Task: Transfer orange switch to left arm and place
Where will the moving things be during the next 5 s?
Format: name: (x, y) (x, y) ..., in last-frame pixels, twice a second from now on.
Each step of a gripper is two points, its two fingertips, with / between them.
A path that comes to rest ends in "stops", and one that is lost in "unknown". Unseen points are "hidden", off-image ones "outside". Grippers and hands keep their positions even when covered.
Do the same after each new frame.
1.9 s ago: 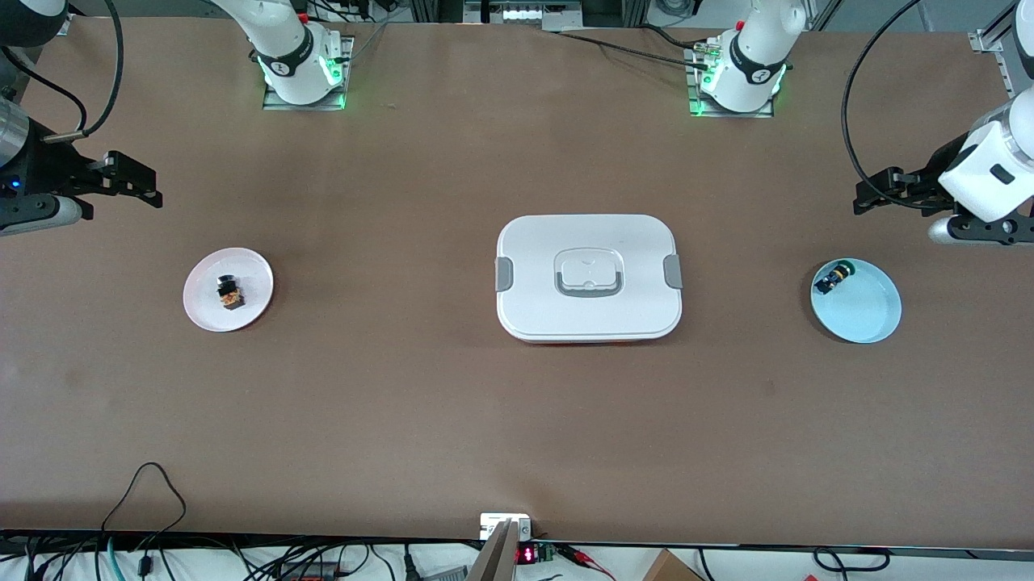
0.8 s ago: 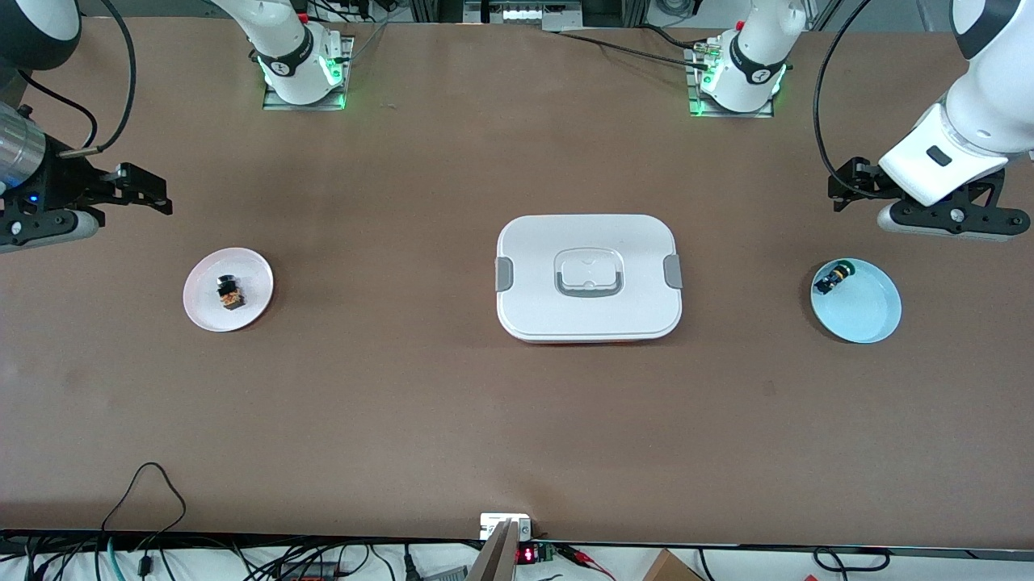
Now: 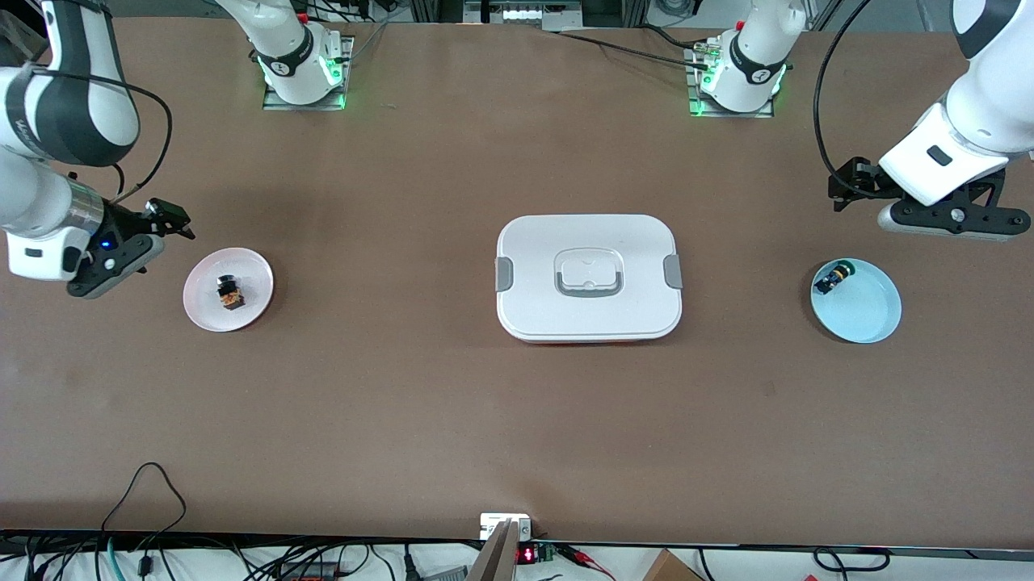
orange and black switch: (229, 292) (229, 292) (229, 292) (229, 292) (229, 292) (229, 292) (229, 292) (229, 292) (229, 292) (247, 290) (311, 277)
robot's right gripper: (143, 267)/(187, 236) (198, 280)/(216, 237) (217, 290)/(209, 251) (232, 295)/(221, 258) (231, 300)/(221, 263) (233, 305)/(223, 269) (233, 308)/(223, 272) (231, 310)/(223, 274) (231, 307)/(225, 280) (248, 306)/(241, 278) (314, 290)/(310, 257)

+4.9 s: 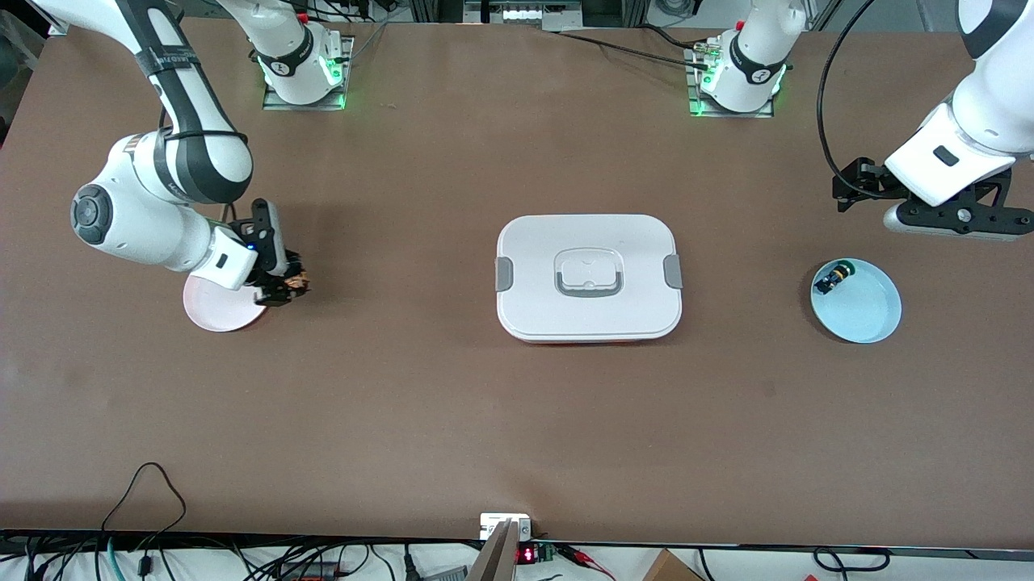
orange and black switch: (296, 282) (407, 253) (505, 224) (558, 210) (598, 202) (625, 193) (632, 188) (631, 190) stops
robot's left gripper: (842, 206)/(912, 212) (842, 206)/(913, 212) (832, 208)/(901, 215) (820, 208)/(887, 216) (783, 172)/(838, 186) (728, 147)/(768, 170) (700, 190)/(722, 205) (661, 203)/(681, 208) (633, 200)/(646, 200) (623, 192)/(635, 194) (623, 195)/(629, 197)
robot's right gripper: (296, 293)/(291, 261) (411, 266)/(412, 230) (509, 246)/(515, 204) (573, 227)/(579, 179) (615, 225)/(625, 176) (625, 220)/(635, 170) stops

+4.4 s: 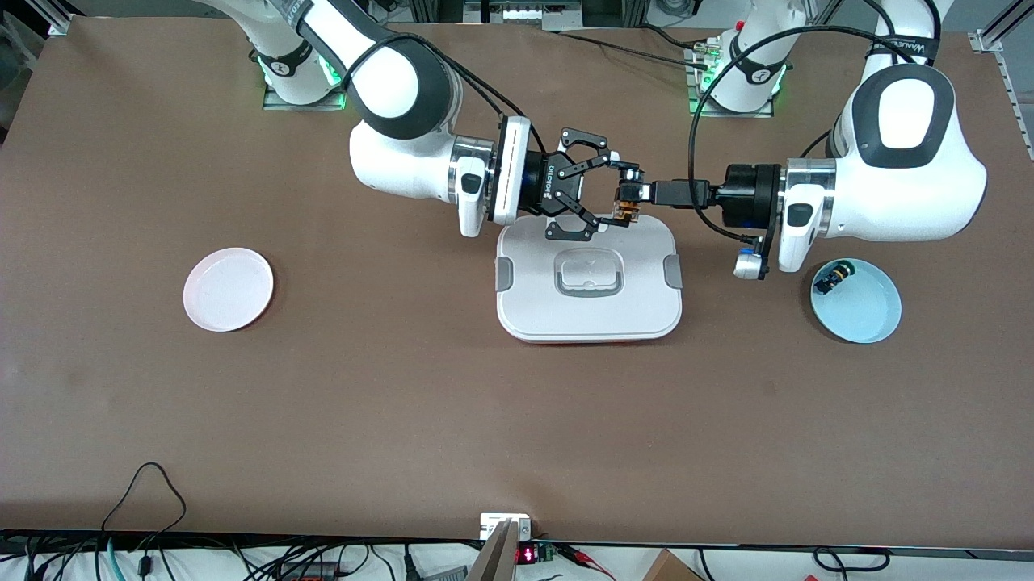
orange and black switch: (628, 192) (633, 197) (637, 201) (665, 208) (697, 216) (729, 223) (773, 250) (818, 279) (864, 309) (866, 315) (863, 318)
robot's left gripper: (622, 192)/(635, 194) (623, 195)/(629, 197) (626, 197)/(632, 199) (642, 206)/(648, 207) (674, 210)/(683, 212) (714, 218)/(733, 221) (787, 243)/(810, 252) (842, 269)/(860, 286) (870, 299)/(882, 319) (874, 305)/(882, 324) (863, 309)/(870, 328)
robot's right gripper: (628, 222)/(636, 172) (627, 223)/(636, 173) (625, 226)/(635, 169) (597, 254)/(613, 186) (457, 316)/(469, 248) (277, 342)/(292, 279) (198, 304)/(218, 248) (126, 274)/(165, 231) (102, 239)/(160, 214) (98, 209)/(166, 197) (82, 214)/(149, 206)

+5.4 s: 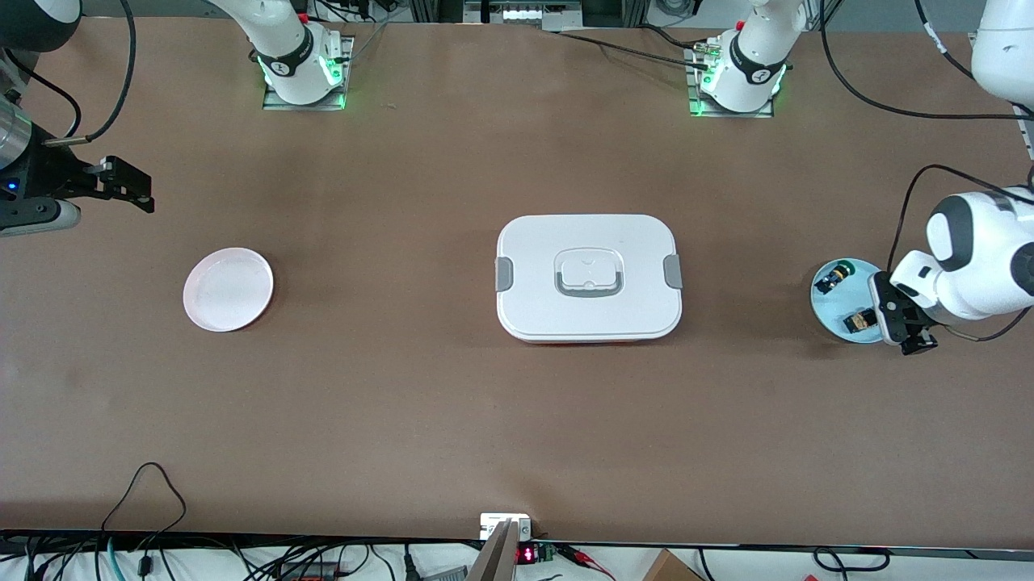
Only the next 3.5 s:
robot's left gripper: (879, 298)/(891, 340) (872, 264)/(898, 307) (866, 230)/(914, 257) (875, 240)/(940, 244) (862, 240)/(926, 240) stops

